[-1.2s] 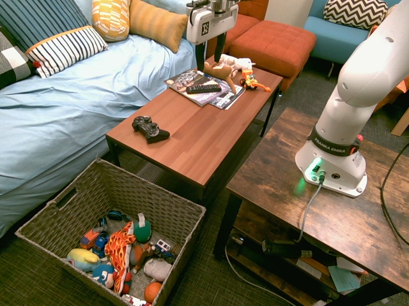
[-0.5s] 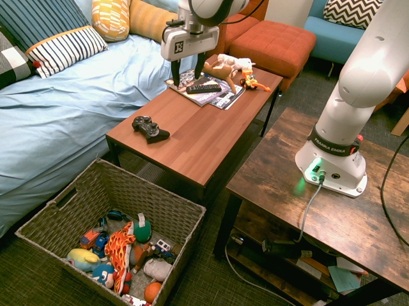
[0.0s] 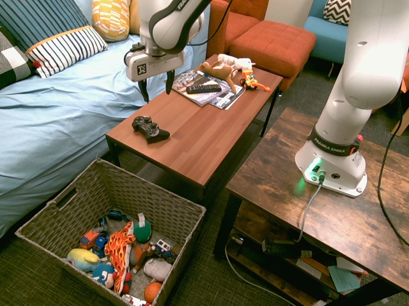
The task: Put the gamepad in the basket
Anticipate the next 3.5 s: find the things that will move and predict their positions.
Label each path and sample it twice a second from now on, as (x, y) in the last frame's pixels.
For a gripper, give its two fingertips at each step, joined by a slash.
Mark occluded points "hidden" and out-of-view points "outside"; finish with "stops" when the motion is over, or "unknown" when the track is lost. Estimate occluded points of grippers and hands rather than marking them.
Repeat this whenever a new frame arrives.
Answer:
black gamepad: (150, 129) (150, 129) (150, 129) (150, 129) (150, 128) (148, 124) (131, 133) (124, 176)
robot gripper: (147, 103)/(168, 94) (140, 117)/(160, 109) (138, 128)/(158, 119) (138, 131)/(157, 122) (139, 131)/(156, 123) (138, 127)/(152, 121) (121, 138)/(134, 130) (113, 183)/(125, 173)

